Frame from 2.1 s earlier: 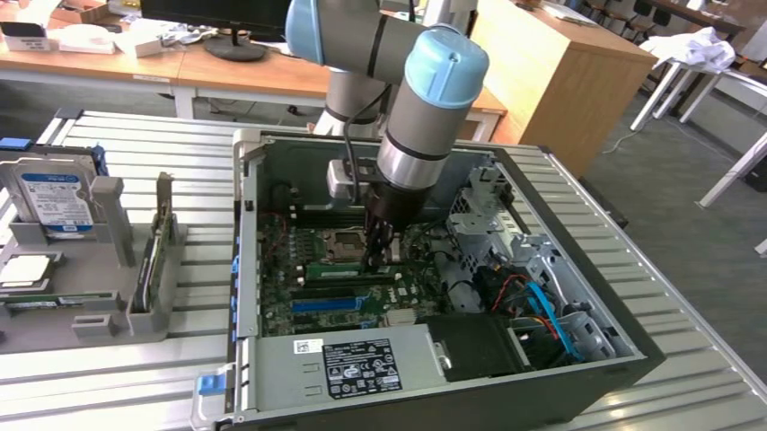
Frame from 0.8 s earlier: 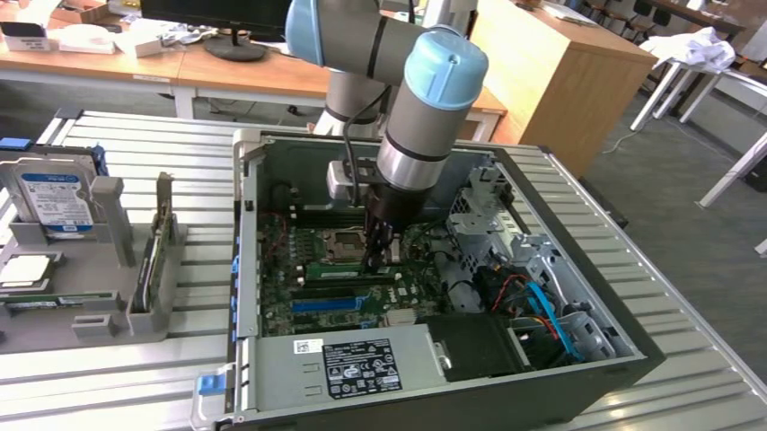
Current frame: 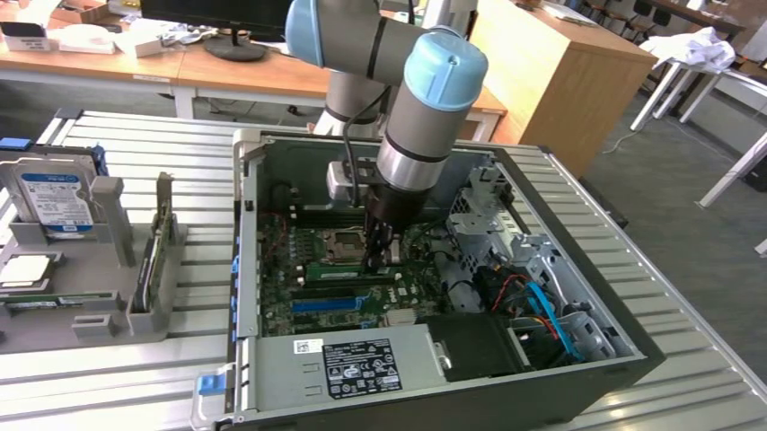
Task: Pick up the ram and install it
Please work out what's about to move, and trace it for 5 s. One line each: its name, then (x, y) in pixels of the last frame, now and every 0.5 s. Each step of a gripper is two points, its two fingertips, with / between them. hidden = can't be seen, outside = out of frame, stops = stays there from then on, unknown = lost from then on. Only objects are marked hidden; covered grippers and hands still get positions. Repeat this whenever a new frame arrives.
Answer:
gripper: (368, 270)/(368, 271) (368, 270)/(368, 271) (368, 271)/(368, 272) (367, 272)/(368, 273) (367, 272)/(368, 273) (367, 272)/(368, 273) (366, 269)/(368, 277) (366, 265)/(369, 280) (366, 265)/(369, 280) (367, 262)/(370, 277) (370, 252)/(373, 266)

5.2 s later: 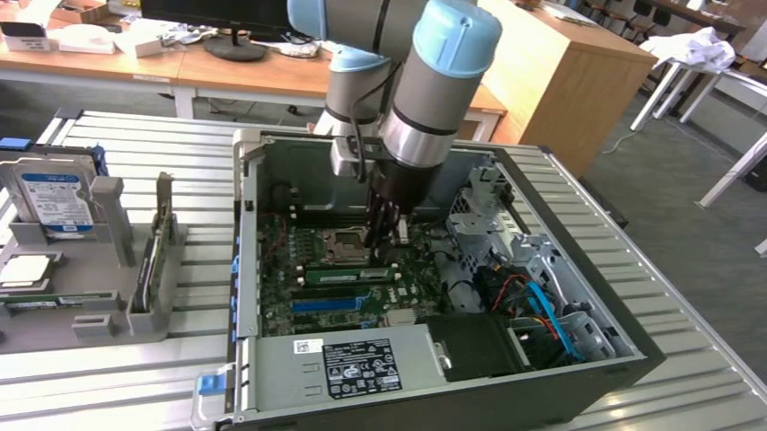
gripper: (371, 248)/(374, 263) (373, 241)/(377, 256) (375, 234)/(379, 249) (376, 228)/(380, 243) (378, 221)/(383, 236) (380, 214)/(385, 229) (382, 208)/(387, 222) stops

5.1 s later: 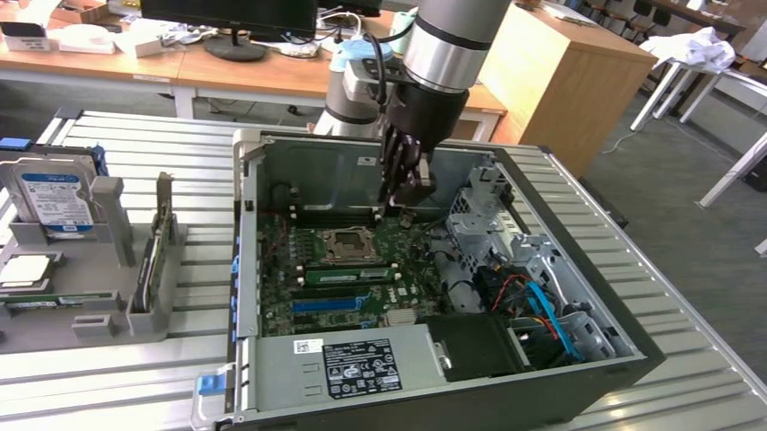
gripper: (384, 202)/(388, 216) (385, 207)/(387, 211) (386, 209)/(386, 209) (388, 209)/(388, 209) (397, 210)/(397, 210) (405, 210)/(405, 211) (407, 210)/(407, 211) (406, 211)/(407, 211) (405, 216)/(405, 216) (403, 221)/(403, 221) (402, 226)/(402, 226)

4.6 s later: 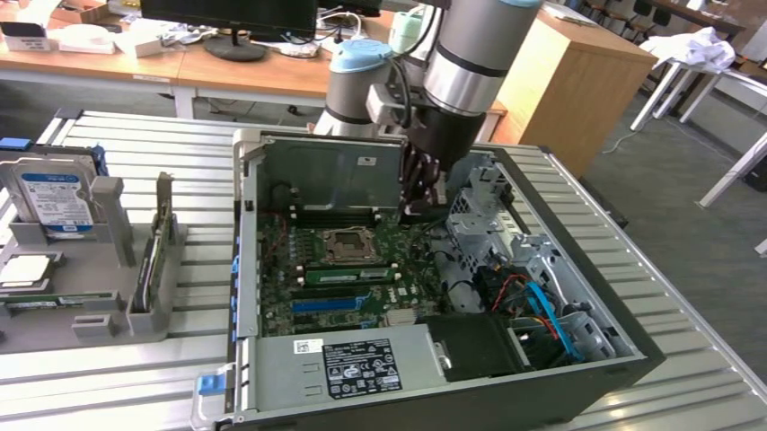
gripper: (403, 222)/(403, 222) (401, 226)/(401, 227) (400, 231)/(400, 231) (398, 235)/(398, 236) (397, 239)/(397, 239) (396, 242)/(396, 243) (395, 245)/(395, 246) (394, 248)/(394, 249) (393, 251)/(393, 252) stops

